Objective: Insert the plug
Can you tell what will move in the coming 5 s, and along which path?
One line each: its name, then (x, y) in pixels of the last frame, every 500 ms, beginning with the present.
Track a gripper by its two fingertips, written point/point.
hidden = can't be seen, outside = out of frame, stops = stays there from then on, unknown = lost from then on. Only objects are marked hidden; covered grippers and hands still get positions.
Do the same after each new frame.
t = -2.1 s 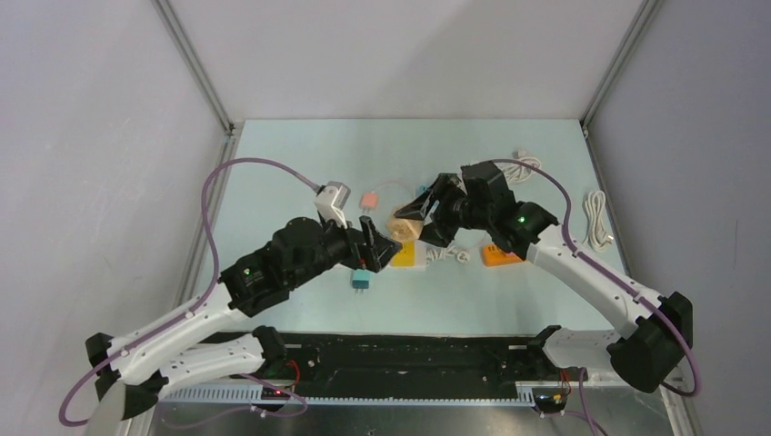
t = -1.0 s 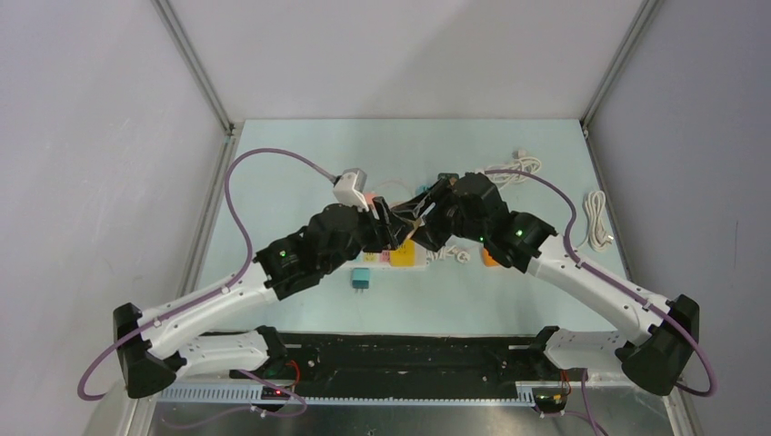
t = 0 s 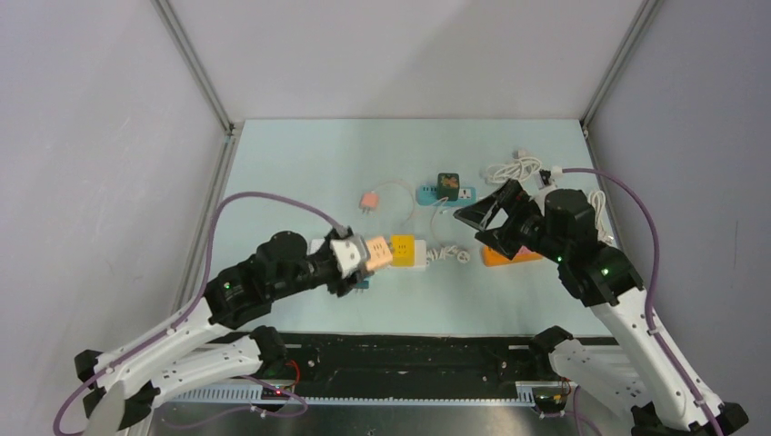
robot's left gripper: (363, 246)/(373, 271) (369, 276)/(365, 302) (355, 245)/(351, 269) (361, 234)/(358, 255) (357, 235)/(354, 256) (362, 236)/(359, 255) (363, 237)/(361, 256) (364, 237)/(361, 255) (365, 237)/(361, 255) (368, 237)/(364, 255) (367, 237)/(369, 255)
robot's right gripper: (455, 213)/(475, 233) (460, 223)/(480, 242) (460, 230)/(478, 250) (462, 230)/(479, 250) (479, 224)/(492, 244) (481, 227)/(495, 246) stops

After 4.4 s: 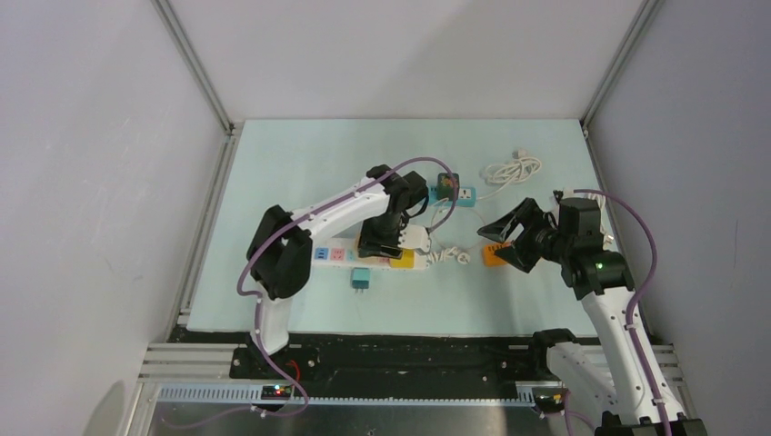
robot's left gripper: (367, 237)/(362, 255) (368, 237)/(368, 256) (365, 237)/(369, 255) (363, 239)/(366, 257) (364, 238)/(365, 257) (366, 238)/(367, 257) (373, 228)/(374, 258) (369, 210)/(372, 244) (337, 199)/(354, 235) (249, 215)/(289, 216) (257, 222)/(295, 219)
robot's right gripper: (480, 230)/(495, 250) (480, 231)/(495, 250) (480, 233)/(495, 253) (480, 234)/(495, 254) (480, 234)/(495, 254) (480, 234)/(495, 254) (481, 234)/(495, 254) (481, 234)/(496, 254) (426, 251)/(450, 258) (350, 229)/(386, 229) (357, 240)/(391, 238)

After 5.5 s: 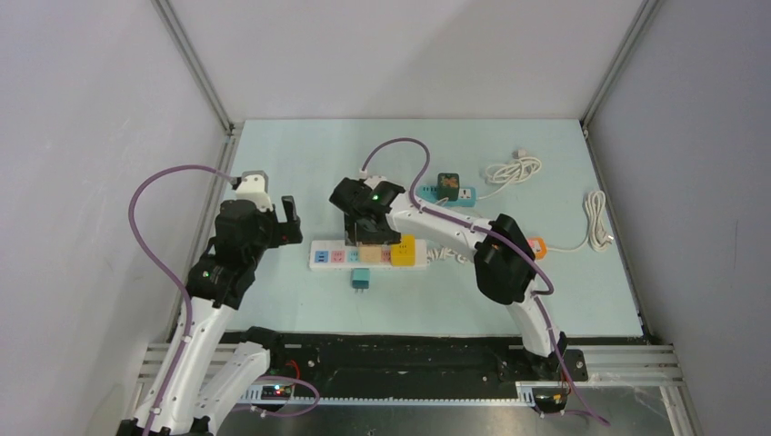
robot's left gripper: (259, 221)/(297, 218) (261, 221)/(299, 219) (263, 221)/(300, 219) (263, 221)/(300, 219) (263, 222)/(301, 220) (262, 222)/(300, 220) (266, 224)/(302, 218) (322, 252)/(354, 254) (347, 269)/(377, 274) (352, 275)/(381, 277) (358, 274)/(376, 274)
robot's right gripper: (358, 243)/(388, 242) (360, 246)/(382, 245) (361, 252)/(382, 252) (360, 253)/(382, 252) (358, 254)/(382, 253) (345, 244)/(380, 242) (360, 234)/(396, 235) (397, 240)/(432, 243) (411, 240)/(444, 246) (421, 229)/(454, 237) (422, 230)/(454, 238)

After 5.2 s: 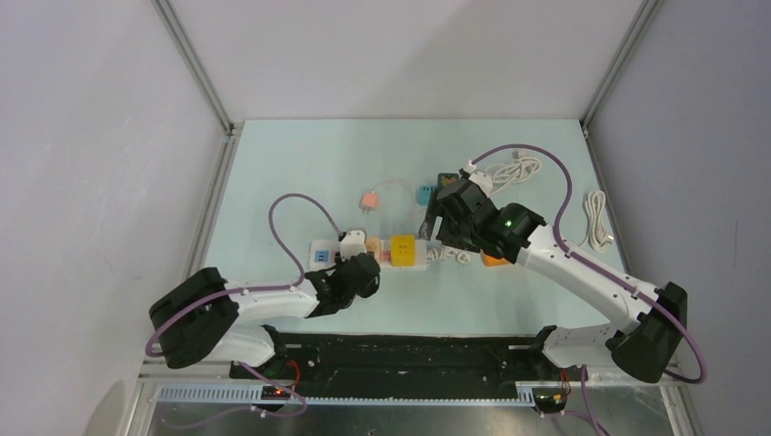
teal plug: hidden hidden hidden (361, 255) (359, 257) (363, 260) (375, 251) (402, 226) (401, 232) (397, 241) (402, 241)
robot's left gripper: (359, 275)/(374, 275) (355, 281)/(373, 282) (359, 275)/(373, 278) (358, 259)/(372, 266) (357, 258)/(370, 266) (357, 258)/(370, 267) (350, 250)/(381, 269) (313, 236)/(348, 245) (308, 239)/(341, 233) stops
robot's right gripper: (422, 230)/(454, 238) (421, 231)/(453, 239) (409, 242)/(440, 246) (376, 265)/(400, 263) (362, 258)/(383, 260) (361, 255)/(368, 256) (366, 257)/(373, 257) (408, 216)/(414, 211) (402, 230)/(406, 223) (395, 241)/(398, 232) (401, 242)/(402, 234)

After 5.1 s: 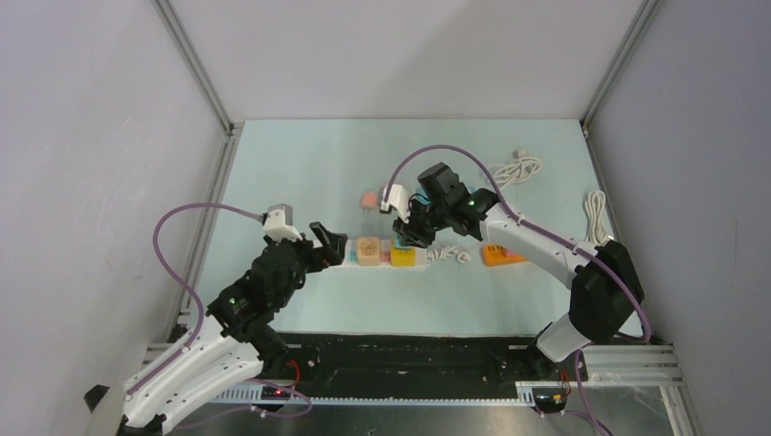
robot's left gripper: (313, 241)/(344, 235) (314, 242)/(345, 236) (314, 243)/(345, 237) (315, 243)/(346, 237) (313, 242)/(343, 236) (314, 242)/(344, 236) (314, 243)/(345, 237) (327, 216)/(360, 211) (362, 194)/(389, 197) (358, 200)/(383, 203) (357, 202)/(378, 206)
robot's right gripper: (401, 242)/(403, 234) (401, 241)/(402, 232) (401, 242)/(402, 233) (399, 245)/(399, 236) (399, 246)/(400, 236) (399, 259)/(404, 228) (403, 222)/(424, 189) (414, 231)/(443, 219) (433, 241)/(464, 232) (439, 241)/(470, 233) (438, 243)/(469, 235)

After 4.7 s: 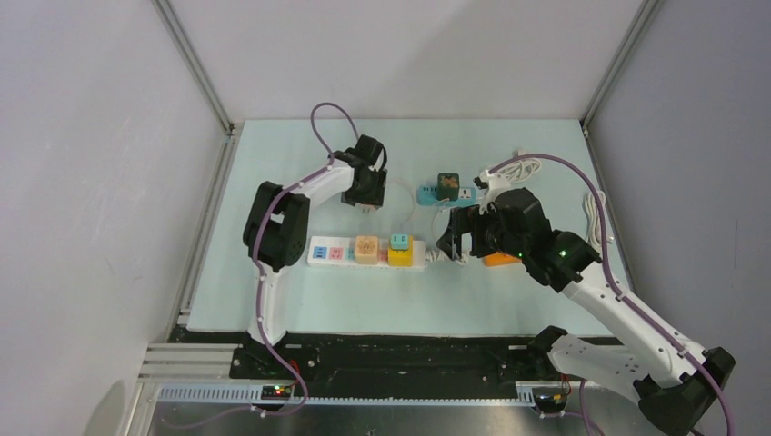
pink plug with cable: (369, 201) (367, 201) hidden (339, 176) (343, 209) (341, 234) (340, 233) (339, 232) (343, 183) (342, 197) (335, 222)
robot's left gripper: (356, 204)/(378, 206) (363, 203)/(376, 205) (356, 189)/(368, 192) (328, 163)/(342, 166) (337, 215)/(350, 219) (341, 236)/(352, 243) (342, 235)/(353, 243) (340, 234)/(352, 242) (307, 223)/(341, 237) (286, 223)/(322, 224) (262, 226)/(299, 221)
robot's right gripper: (439, 242)/(471, 234) (438, 243)/(469, 235) (436, 242)/(467, 236) (422, 241)/(450, 236) (371, 243)/(391, 232) (348, 232)/(372, 221) (337, 238)/(359, 228) (339, 238)/(345, 234) (341, 191)/(348, 188) (339, 167)/(342, 161) (337, 229)/(338, 221)

